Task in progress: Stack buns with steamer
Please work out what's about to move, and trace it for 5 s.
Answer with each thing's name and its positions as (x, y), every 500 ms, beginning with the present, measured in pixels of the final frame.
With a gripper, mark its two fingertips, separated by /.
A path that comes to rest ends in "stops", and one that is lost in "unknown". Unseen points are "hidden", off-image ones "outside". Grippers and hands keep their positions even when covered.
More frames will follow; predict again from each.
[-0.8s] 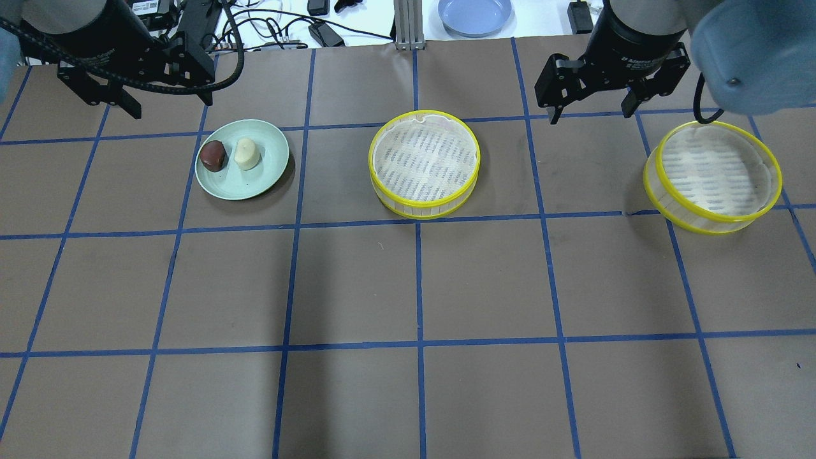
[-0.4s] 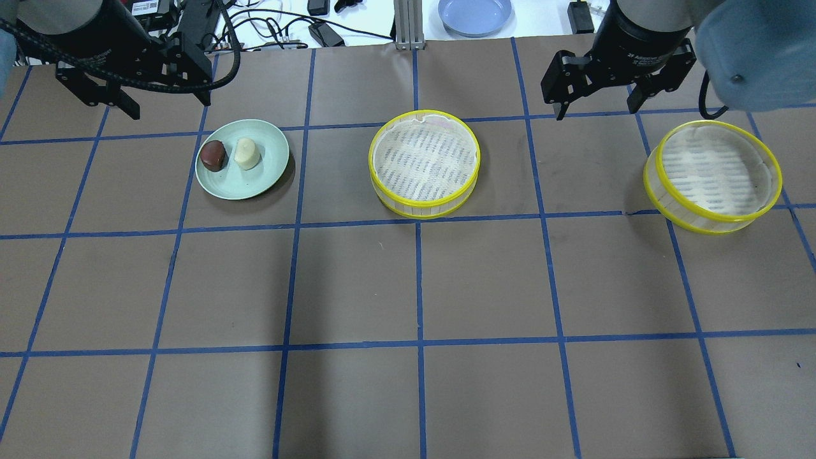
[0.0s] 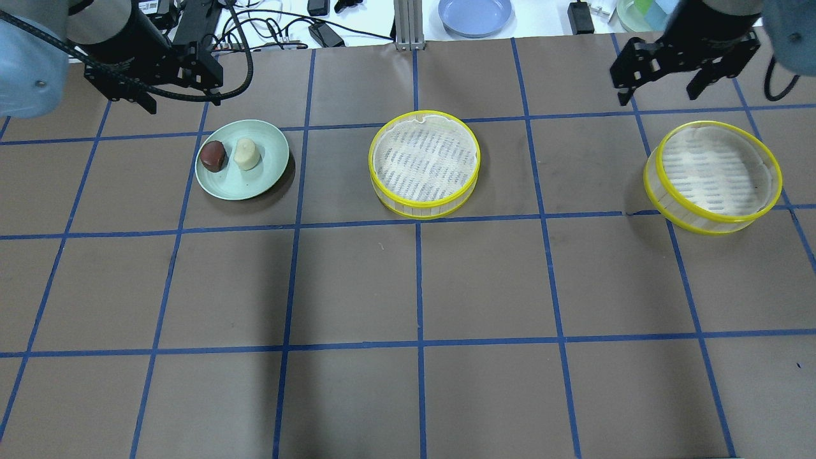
white bun: (247, 154) (247, 154) (247, 154) (249, 150) (264, 130) (344, 132) (398, 135) (420, 139) (438, 140) hidden hidden
yellow-rimmed steamer basket: (713, 176) (713, 176) (713, 176) (713, 177) (713, 178) (694, 149) (655, 124) (598, 113) (554, 110) (493, 116) (448, 125)
robot's left gripper: (164, 106)/(222, 100) (200, 112)/(245, 113) (229, 133)/(265, 137) (244, 151)/(266, 154) (273, 116)/(279, 116) (358, 110)/(362, 108) (399, 137)/(408, 132) (384, 148)/(421, 128) (357, 139)/(398, 125) (250, 123)/(293, 126) (200, 132)/(242, 141)
robot's right gripper: (637, 100)/(700, 95) (729, 117)/(783, 108) (747, 157)/(792, 151) (748, 176)/(780, 172) (764, 172)/(768, 171) (767, 144)/(771, 143) (718, 115)/(723, 115) (649, 107)/(654, 107) (625, 107)/(631, 107) (558, 120)/(563, 120) (499, 139)/(503, 140)

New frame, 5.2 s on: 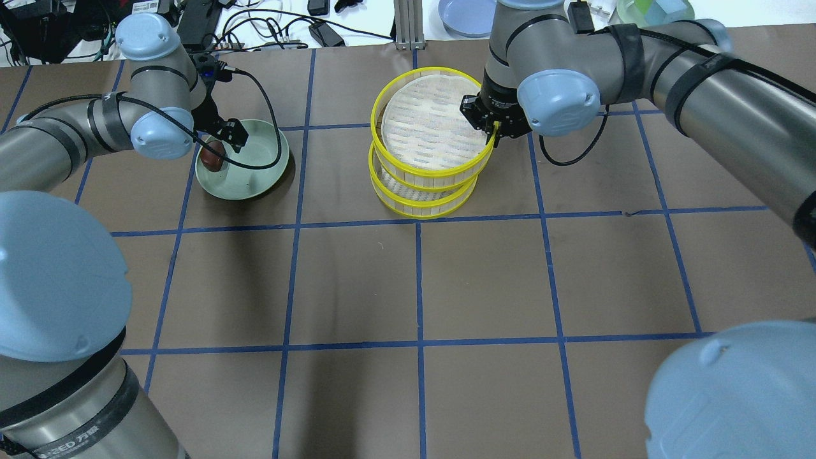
brown bun: (213, 156) (213, 156) (218, 148) (255, 118) (299, 98) (327, 93) (351, 107) (375, 122) (393, 135) (400, 146) (407, 157)
yellow-rimmed steamer basket: (433, 129) (431, 133) (426, 140) (425, 144) stops
robot's left gripper: (198, 137)/(238, 147) (203, 151)/(233, 158) (217, 145)/(225, 147) (255, 112)/(262, 111) (298, 92)/(303, 91) (339, 91)/(344, 88) (399, 114)/(404, 111) (399, 130)/(429, 109) (384, 126)/(426, 102) (304, 112)/(354, 100) (201, 103)/(257, 94)
robot's right gripper: (490, 143)/(495, 144) (486, 149)/(490, 150) (480, 157)/(484, 158) (478, 159)/(482, 160) (478, 158)/(484, 160) (469, 149)/(498, 157) (483, 120)/(538, 126) (527, 109)/(593, 103) (547, 106)/(613, 95) (556, 106)/(622, 96) (557, 112)/(624, 102)

